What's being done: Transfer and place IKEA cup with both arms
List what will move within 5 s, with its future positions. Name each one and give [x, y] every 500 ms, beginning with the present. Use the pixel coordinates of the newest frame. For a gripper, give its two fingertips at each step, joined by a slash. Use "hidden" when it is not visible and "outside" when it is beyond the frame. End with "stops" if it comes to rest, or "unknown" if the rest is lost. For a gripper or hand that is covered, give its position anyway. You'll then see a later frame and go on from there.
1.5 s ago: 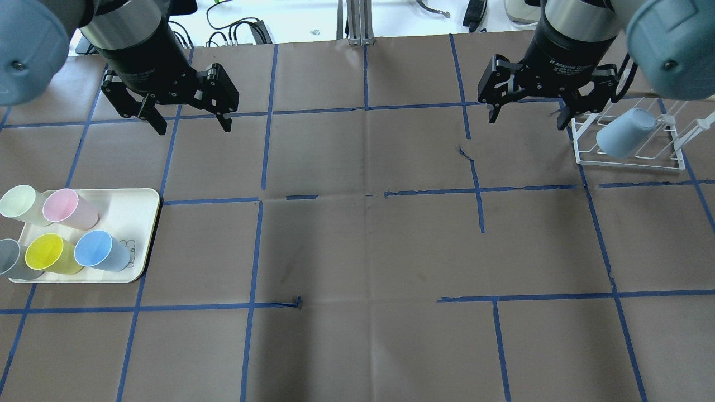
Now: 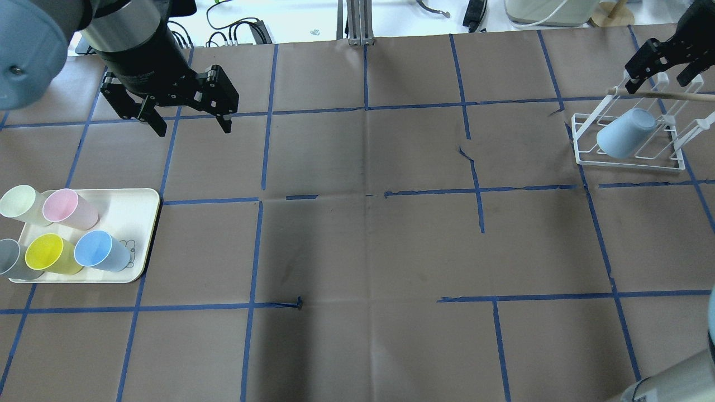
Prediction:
light blue cup: [626, 133] [626, 133] [626, 133] [627, 134] [628, 135] [629, 135] [634, 124] [640, 111] [637, 99] [562, 93] [489, 85]
robot's right gripper: [631, 89]/[679, 83] [621, 101]/[665, 95] [611, 118]/[652, 113] [612, 125]/[654, 118] [615, 133]/[657, 126] [616, 131]/[652, 126] [621, 128]/[652, 123] [636, 107]/[671, 101] [631, 92]/[665, 88] [562, 80]/[585, 92] [491, 65]/[501, 91]

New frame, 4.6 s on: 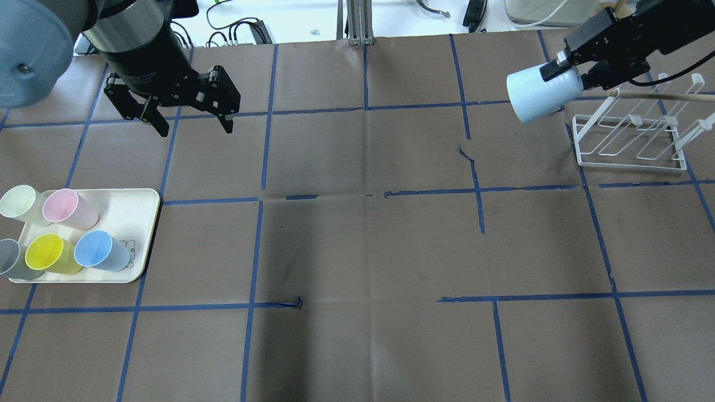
light blue cup: [543, 92] [472, 80] [406, 59] [390, 69] [388, 71] stops
robot's left gripper: [170, 132]/[228, 129] [174, 133]/[232, 129] [202, 138]/[252, 124] [239, 132]/[272, 93] [269, 101]/[284, 47] [298, 78]/[305, 18] [327, 68]/[333, 6] [348, 74]/[358, 14] [372, 86]/[386, 31] [386, 66]/[390, 54] [386, 63]/[388, 54]
robot's right gripper: [542, 77]/[561, 93] [474, 56]/[482, 86] [415, 39]/[419, 76] [396, 51]/[400, 88] stops

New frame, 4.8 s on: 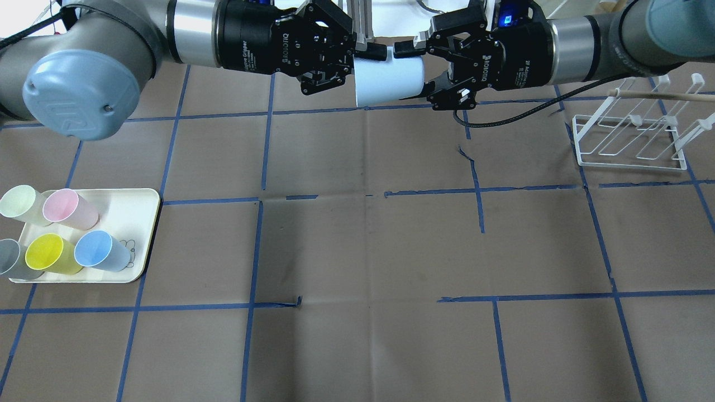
light blue cup: [389, 76] [389, 76] [389, 76] [387, 77] [376, 84] [316, 116] [228, 150] [148, 171] [117, 183] [113, 200] [112, 208]
robot's left gripper: [386, 63]/[388, 55] [386, 62]/[388, 54] [386, 62]/[388, 54] [386, 60]/[387, 56] [383, 63]/[384, 59] [328, 99]/[330, 97] [231, 152]/[233, 151] [161, 171]/[163, 171] [128, 181]/[129, 181] [125, 197]/[126, 197] [127, 208]/[130, 208]
robot's right gripper: [394, 53]/[398, 91] [394, 52]/[398, 90] [394, 50]/[398, 88] [396, 47]/[399, 89] [401, 37]/[406, 92] [432, 38]/[442, 87] [466, 54]/[495, 90] [488, 74]/[532, 96] [473, 101]/[528, 107] [475, 83]/[532, 86] [478, 75]/[535, 80]

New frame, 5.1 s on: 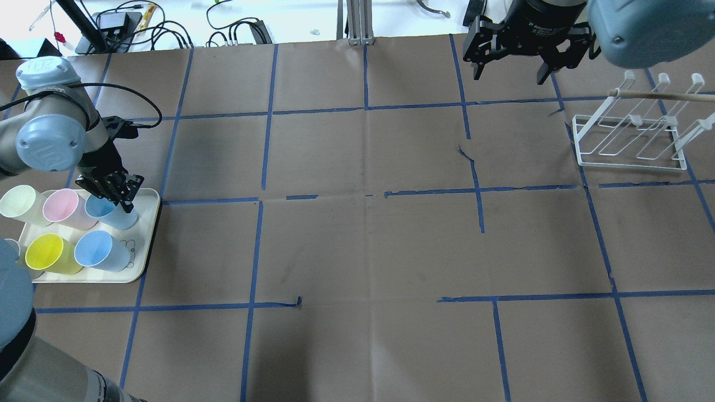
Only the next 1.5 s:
robot's left gripper: [125, 209]/[129, 209] [105, 198]/[136, 201] [116, 167]/[158, 169] [162, 130]/[213, 130]

